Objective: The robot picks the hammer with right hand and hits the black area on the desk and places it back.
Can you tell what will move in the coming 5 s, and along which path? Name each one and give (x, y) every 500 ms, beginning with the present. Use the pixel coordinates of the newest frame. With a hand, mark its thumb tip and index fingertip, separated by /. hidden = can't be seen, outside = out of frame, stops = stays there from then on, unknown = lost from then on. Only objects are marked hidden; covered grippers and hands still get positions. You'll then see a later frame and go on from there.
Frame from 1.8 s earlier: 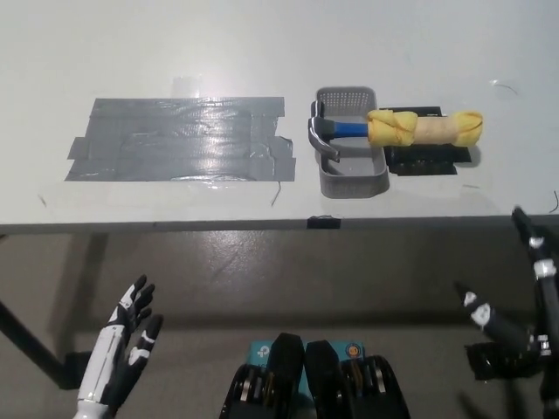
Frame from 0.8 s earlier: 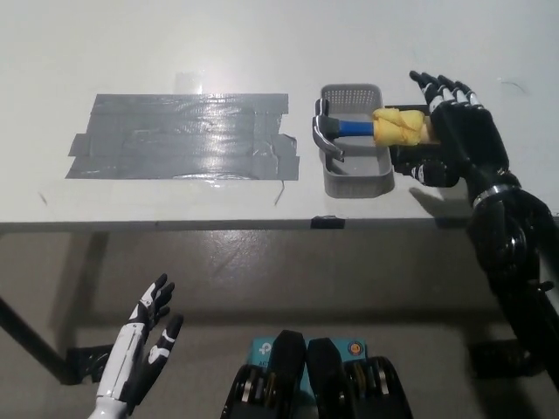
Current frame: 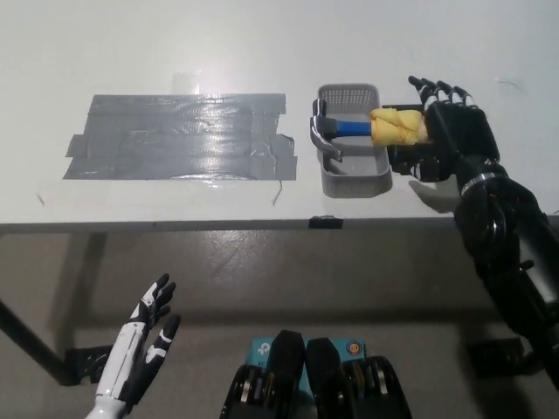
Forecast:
claw hammer with yellow-wrapped blue handle: (397, 129) (397, 129) (397, 129) (397, 126) (401, 124) (401, 113) (415, 94) (454, 39) (486, 36) (494, 97) (488, 140)
left robot hand: (176, 316)/(167, 275) (180, 316)/(169, 274) (182, 314)/(177, 275) (183, 312)/(183, 276) (184, 311)/(186, 275) (185, 307)/(190, 274) (186, 304)/(193, 274) (190, 302)/(198, 273) (195, 305)/(199, 274) stops
right robot hand: (395, 167)/(411, 79) (392, 157)/(394, 74) (395, 155)/(397, 72) (403, 141)/(397, 53) (413, 146)/(417, 95) (415, 141)/(420, 98) (423, 131)/(431, 90) (446, 95)/(441, 65) (481, 91)/(489, 54) (499, 144)/(511, 101) (498, 180)/(504, 138)

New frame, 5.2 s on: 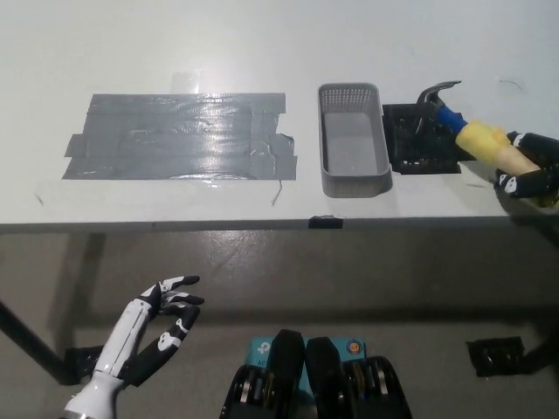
claw hammer with yellow-wrapped blue handle: (486, 143) (516, 62) (516, 57) (479, 139) (488, 120) (497, 120) (496, 131) (502, 125) (515, 118) stops
left robot hand: (197, 309)/(198, 278) (194, 306)/(190, 267) (187, 301)/(179, 255) (183, 300)/(178, 254) (181, 299)/(177, 254) (181, 301)/(178, 256) (180, 299)/(180, 258) (178, 298)/(180, 258) (178, 298)/(180, 258) (175, 289)/(176, 243) (180, 282)/(184, 234)
right robot hand: (496, 182)/(501, 141) (524, 116)/(531, 75) (529, 113)/(525, 78) (496, 179)/(489, 137) (503, 155)/(500, 114) (508, 156)/(510, 117) (499, 168)/(501, 111) (515, 137)/(540, 54) (557, 100)/(545, 22) (459, 185)/(520, 72) (423, 294)/(495, 193)

